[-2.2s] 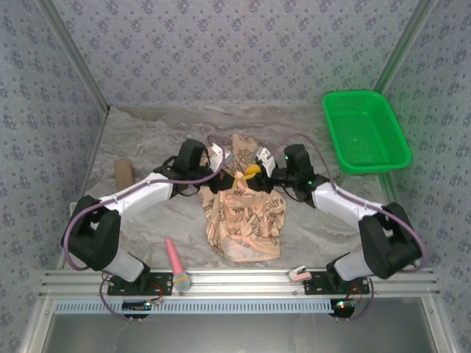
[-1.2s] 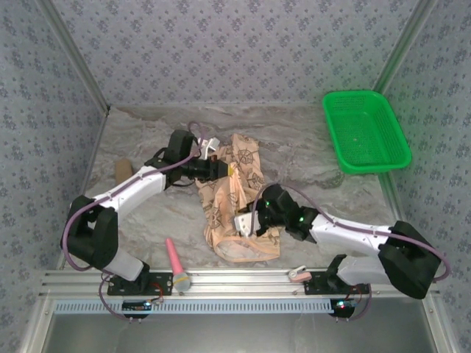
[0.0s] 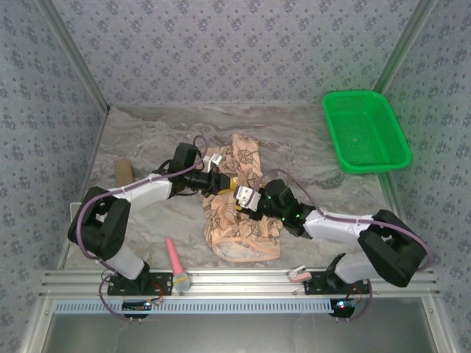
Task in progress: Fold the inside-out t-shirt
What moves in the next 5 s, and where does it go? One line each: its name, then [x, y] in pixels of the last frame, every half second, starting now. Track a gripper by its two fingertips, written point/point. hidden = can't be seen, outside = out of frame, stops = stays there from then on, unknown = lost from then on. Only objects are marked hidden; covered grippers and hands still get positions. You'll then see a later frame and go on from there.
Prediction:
robot's left gripper: [235, 188]/[235, 187] [236, 190]/[236, 189] [222, 192]/[222, 192] [214, 193]/[222, 195] [227, 203]/[237, 209] [234, 200]/[234, 200] [234, 196]/[234, 196] [235, 196]/[235, 196] [237, 192]/[237, 192] [235, 190]/[235, 190] [229, 187]/[229, 187]
robot's right gripper: [236, 202]/[239, 194] [236, 190]/[236, 190] [241, 202]/[241, 201] [244, 202]/[244, 201] [247, 197]/[247, 197] [246, 196]/[246, 195] [244, 200]/[245, 191] [244, 214]/[243, 203] [238, 213]/[238, 203] [236, 216]/[236, 207] [238, 207]/[238, 207]

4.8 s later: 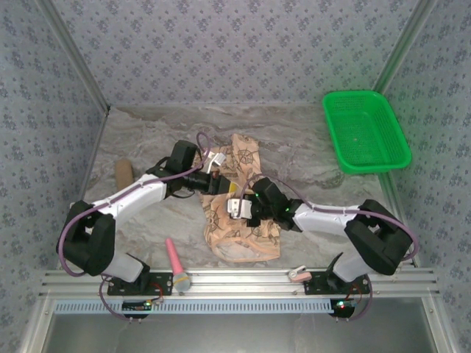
peach patterned t-shirt: [238, 201] [238, 201] [238, 201] [238, 201] [238, 201] [238, 201] [238, 201] [234, 200] [221, 197] stops
robot's left gripper: [234, 189]/[234, 189] [224, 185]/[224, 185] [215, 180]/[215, 180] [192, 181]/[199, 179] [227, 205]/[234, 209] [202, 193]/[216, 190] [203, 194]/[214, 189] [200, 176]/[200, 176] [176, 177]/[176, 177] [188, 181]/[188, 181] [210, 204]/[210, 204]
robot's right gripper: [233, 211]/[233, 211] [240, 201]/[240, 201] [233, 228]/[231, 223] [246, 192]/[262, 167] [269, 195]/[288, 193] [261, 211]/[280, 209] [260, 207]/[279, 203] [258, 201]/[277, 196] [240, 218]/[256, 206] [232, 198]/[253, 188] [221, 153]/[236, 154]

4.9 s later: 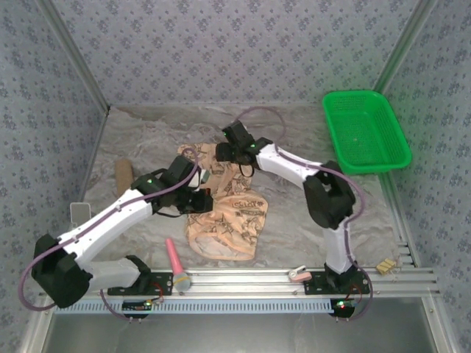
peach patterned t-shirt: [222, 199] [222, 192] [243, 142] [250, 147] [244, 173] [244, 174] [244, 174] [241, 167] [237, 167] [233, 171] [230, 174]
robot's left gripper: [212, 207]/[212, 207] [200, 185]/[200, 185] [183, 82]/[183, 82] [210, 193]/[210, 194] [187, 193]/[199, 200] [173, 213]/[192, 203] [197, 214]/[198, 214] [172, 168]/[172, 168] [162, 142]/[162, 142] [161, 149]/[161, 149] [153, 174]/[153, 174]
robot's right gripper: [222, 153]/[238, 154] [232, 154]/[232, 154] [289, 83]/[289, 83] [290, 194]/[305, 202] [305, 179]/[321, 191] [301, 188]/[317, 200] [300, 191]/[315, 203] [313, 190]/[313, 190] [311, 140]/[311, 141] [296, 142]/[296, 143] [270, 156]/[281, 162]

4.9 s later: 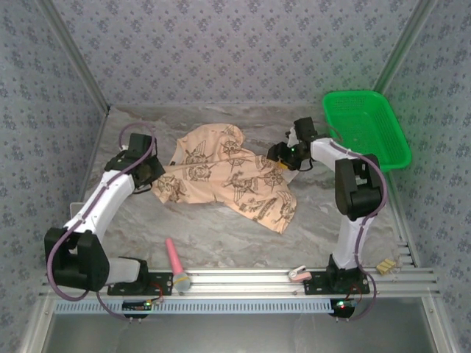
peach patterned t-shirt: [230, 174] [230, 174] [230, 174] [230, 174] [231, 174] [231, 174] [231, 174] [231, 174] [231, 163] [229, 137] [230, 123]
robot's left gripper: [153, 173]/[153, 173] [142, 196]/[165, 181] [161, 200]/[168, 194] [159, 191]/[160, 191] [150, 200]/[162, 190] [163, 197]/[170, 189] [163, 209]/[172, 199] [168, 203]/[173, 198] [151, 189]/[151, 189] [120, 105]/[120, 105] [130, 103]/[130, 103]
robot's right gripper: [269, 159]/[279, 165] [274, 171]/[285, 175] [272, 163]/[282, 165] [273, 166]/[274, 166] [279, 155]/[279, 155] [279, 156]/[279, 156] [279, 157]/[279, 157] [279, 158]/[279, 158] [281, 155]/[281, 155] [297, 100]/[297, 100] [347, 82]/[347, 82]

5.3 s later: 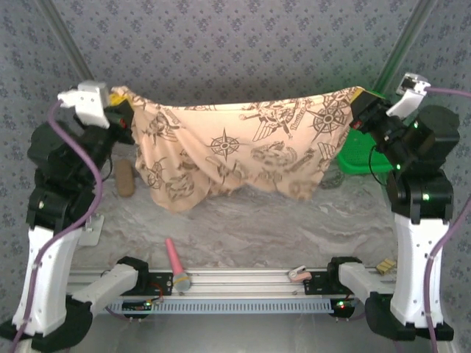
peach patterned t-shirt: [234, 145] [241, 140] [241, 145] [240, 152] [234, 181] [224, 192] [224, 192] [233, 184] stops
robot's left gripper: [129, 94]/[129, 94] [164, 64]/[164, 64] [159, 64]/[159, 64] [148, 71]/[148, 71] [182, 84]/[185, 85] [171, 120]/[188, 121] [164, 147]/[177, 145] [171, 132]/[184, 131] [177, 143]/[192, 140] [160, 201]/[174, 195] [160, 199]/[173, 193]
robot's right gripper: [357, 91]/[357, 91] [335, 77]/[335, 77] [341, 75]/[341, 75] [354, 82]/[355, 82] [309, 104]/[309, 104] [301, 129]/[309, 135] [280, 170]/[287, 174] [290, 156]/[297, 160] [305, 172]/[314, 177] [311, 192]/[319, 195] [314, 188]/[319, 189]

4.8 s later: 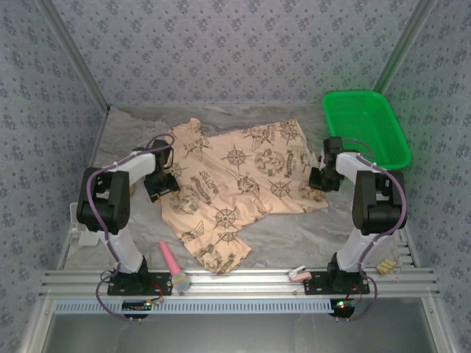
peach patterned t-shirt: [233, 184] [233, 184] [235, 179] [235, 174] [234, 171] [233, 170] [233, 171] [233, 172] [233, 172] [232, 173] [230, 176]
robot's left gripper: [160, 200]/[173, 194] [160, 199]/[172, 193] [159, 187]/[171, 183] [158, 169]/[171, 167] [161, 188]/[176, 182] [193, 232]/[208, 226] [190, 244]/[206, 237] [188, 248]/[203, 239] [196, 249]/[198, 248] [181, 228]/[181, 228] [179, 237]/[179, 237]
robot's right gripper: [315, 188]/[316, 189] [316, 181]/[317, 181] [325, 182]/[326, 182] [326, 172]/[332, 174] [315, 190]/[328, 195] [315, 210]/[326, 221] [316, 200]/[325, 213] [316, 200]/[325, 213] [316, 201]/[323, 213] [323, 212]/[324, 213] [323, 204]/[327, 211]

